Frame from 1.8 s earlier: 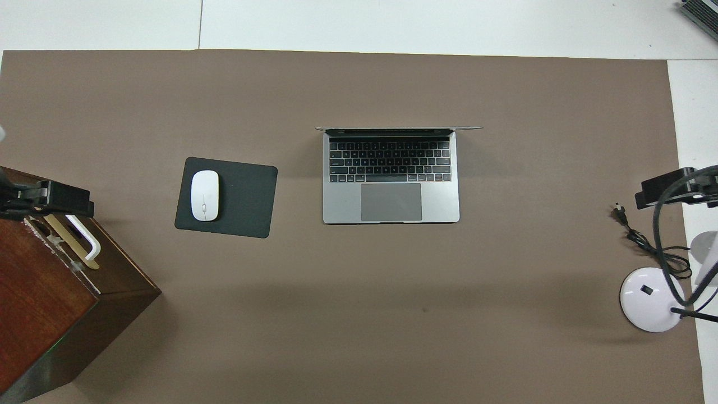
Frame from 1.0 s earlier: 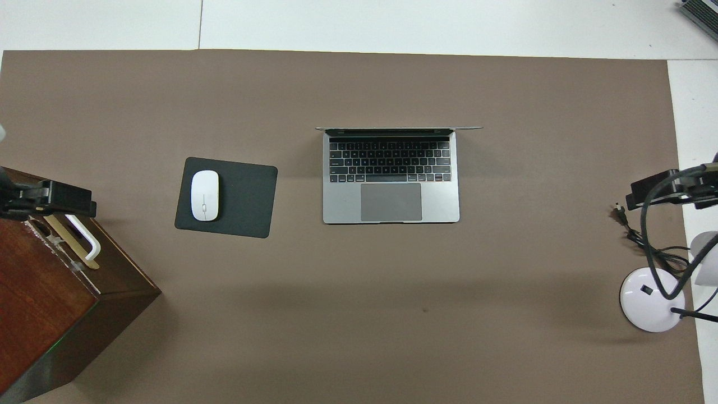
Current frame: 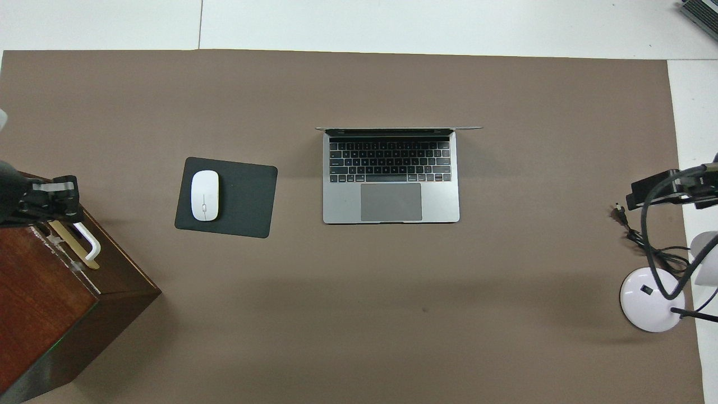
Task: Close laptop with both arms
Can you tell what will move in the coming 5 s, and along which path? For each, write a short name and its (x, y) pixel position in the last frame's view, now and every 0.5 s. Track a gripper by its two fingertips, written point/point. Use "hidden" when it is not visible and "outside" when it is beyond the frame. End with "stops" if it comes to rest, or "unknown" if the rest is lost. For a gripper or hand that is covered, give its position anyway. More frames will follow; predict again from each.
robot's left gripper: (77, 213)/(72, 215) (100, 219)/(100, 219) (137, 231)/(137, 231) (152, 230)/(152, 230) (178, 228)/(178, 229) (202, 225)/(203, 225) (214, 224)/(214, 225) (231, 222)/(231, 223) (258, 221)/(258, 221) (276, 222)/(277, 222) (297, 229)/(298, 229)
robot's right gripper: (696, 201)/(633, 202) (696, 201)/(633, 202) (694, 201)/(631, 202) (699, 201)/(635, 202) (695, 202)/(629, 205) (679, 199)/(616, 210) (653, 195)/(596, 219) (631, 182)/(582, 220) (602, 158)/(565, 212) (568, 149)/(541, 208) (546, 156)/(522, 215)

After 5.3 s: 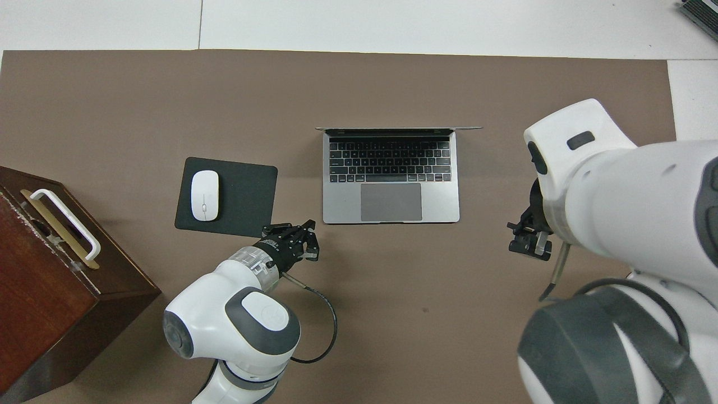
robot's left gripper: (310, 222)/(311, 222) (324, 205)/(324, 205) (327, 206)/(328, 207) stops
robot's right gripper: (539, 162)/(516, 222) (506, 176)/(489, 234) (501, 180)/(487, 238) (493, 181)/(482, 240) (475, 186)/(467, 242) (461, 180)/(454, 233) (460, 172)/(454, 208) (475, 168)/(475, 168) (486, 149)/(486, 150) (476, 127)/(476, 128) (458, 116)/(458, 117)

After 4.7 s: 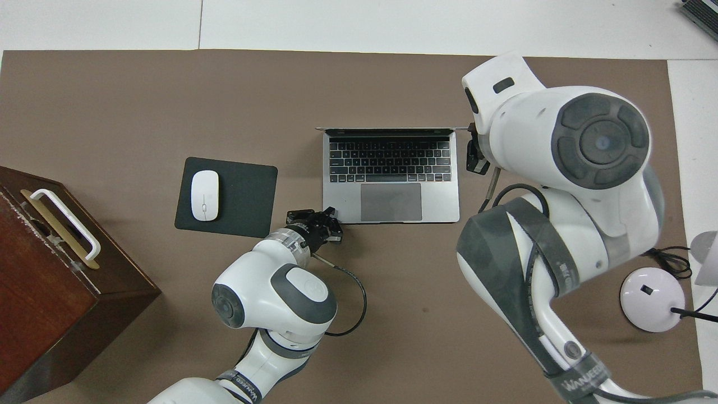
robot's right gripper: (468, 125)/(467, 125) (458, 108)/(457, 109) (439, 108)/(438, 108) (423, 104)/(422, 104) (413, 111)/(412, 112) (404, 116)/(403, 116) (402, 127)/(401, 127) (401, 134)/(401, 134) (401, 144)/(400, 144) (400, 154)/(399, 154) (398, 158)/(398, 158)

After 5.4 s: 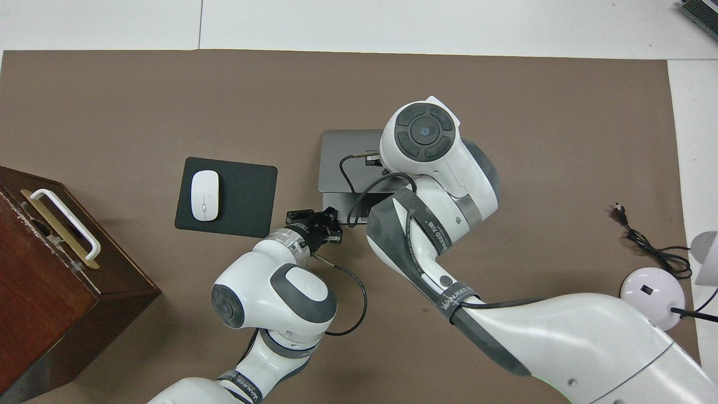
robot's right gripper: (396, 160)/(396, 160) (396, 162)/(396, 162) (396, 166)/(395, 166) (396, 168)/(395, 168) (396, 171)/(395, 171) (394, 173)/(394, 173) (394, 174)/(394, 174) (394, 176)/(393, 176) (394, 177)/(393, 177) (394, 176)/(394, 176) (402, 175)/(401, 175)

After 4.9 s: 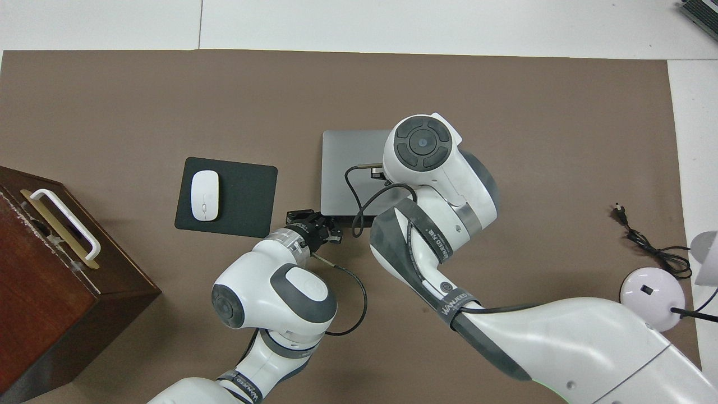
robot's left gripper: (331, 208)/(331, 208) (331, 208)/(331, 208) (331, 208)/(331, 208) (330, 205)/(330, 205) (334, 207)/(334, 207) (340, 216)/(341, 216) (351, 235)/(352, 235) (348, 243)/(349, 243) (339, 239)/(339, 240) (307, 222)/(307, 222) (268, 198)/(268, 198)
robot's right gripper: (401, 175)/(401, 175) (405, 177)/(405, 177) (410, 177)/(409, 177) (424, 172)/(424, 172) (457, 156)/(457, 156) (504, 146)/(504, 147) (555, 142)/(554, 142) (614, 137)/(569, 146) (663, 155)/(600, 163) (701, 160)/(637, 163) (694, 166)/(630, 168)

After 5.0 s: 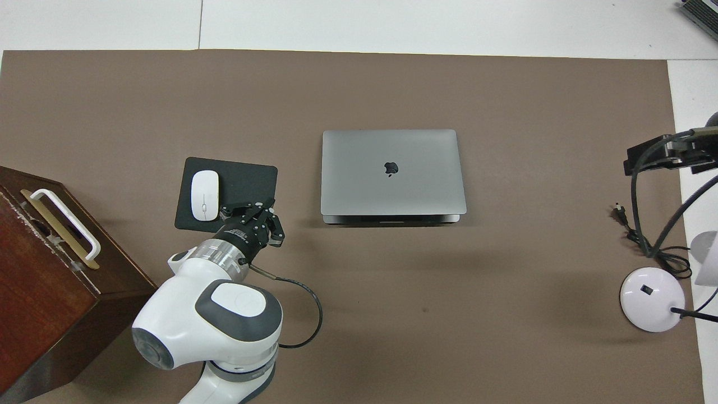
robot's left gripper: (271, 199)/(271, 199) (239, 184)/(239, 185) (197, 154)/(198, 155) (152, 119)/(152, 119) (116, 106)/(116, 107) (95, 116)/(95, 116) (71, 133)/(71, 133) (43, 159)/(42, 160) (33, 156)/(24, 174) (25, 118)/outside (42, 111)/(9, 159)
robot's right gripper: (693, 166)/(630, 167) (705, 170)/(637, 173) (704, 182)/(637, 185) (699, 191)/(634, 193) (697, 192)/(632, 194) (681, 193)/(619, 191) (682, 189)/(620, 187) (686, 189)/(623, 187) stops

